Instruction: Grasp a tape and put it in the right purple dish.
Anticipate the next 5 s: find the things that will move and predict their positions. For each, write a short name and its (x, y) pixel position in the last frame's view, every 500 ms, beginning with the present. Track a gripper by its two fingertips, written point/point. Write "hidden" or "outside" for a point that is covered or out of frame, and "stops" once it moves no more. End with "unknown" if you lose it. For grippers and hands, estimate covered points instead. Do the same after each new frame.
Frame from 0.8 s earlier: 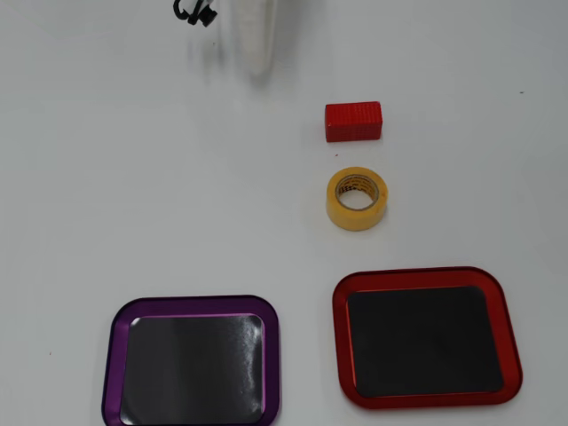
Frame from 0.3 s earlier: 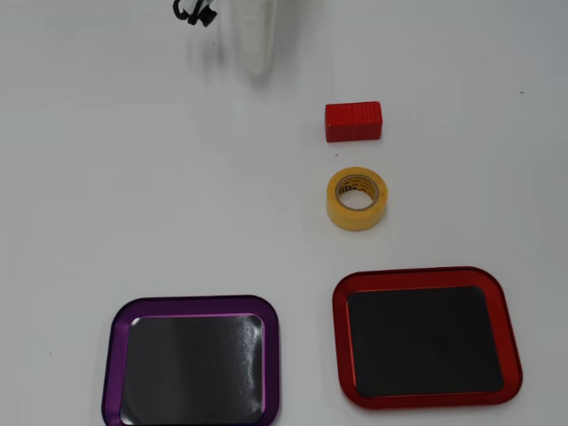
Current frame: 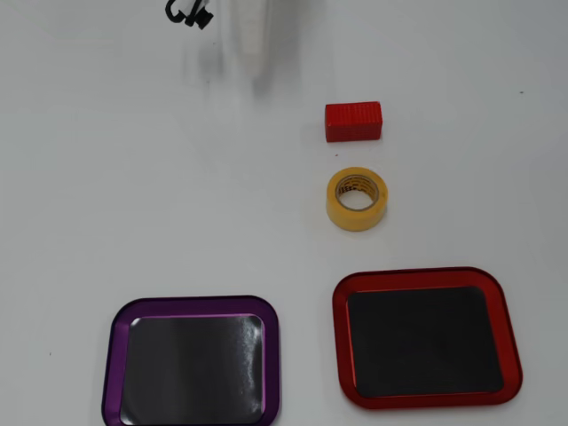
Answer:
yellow tape roll: (357, 199) (357, 199) (357, 199) (357, 199) (357, 199) (357, 192) (367, 127) (335, 68) (250, 160) (224, 266) (213, 324)
white robot gripper: (253, 75)/(253, 71) (301, 59)/(298, 59) (332, 128)/(329, 116) (356, 181)/(351, 156) (358, 192)/(353, 166) (356, 189)/(353, 170) (364, 126)/(362, 121) (332, 69)/(328, 72) (248, 160)/(246, 160) (222, 267)/(223, 259) (205, 299)/(209, 286)

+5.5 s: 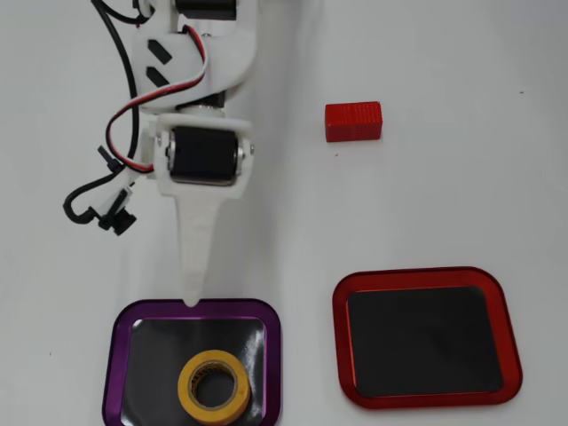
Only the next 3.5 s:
white robot gripper: (191, 304)/(199, 280) (206, 179)/(219, 166) (221, 54)/(240, 52) (236, 44)/(249, 43) (251, 62)/(255, 59) (257, 70)/(257, 67) stops

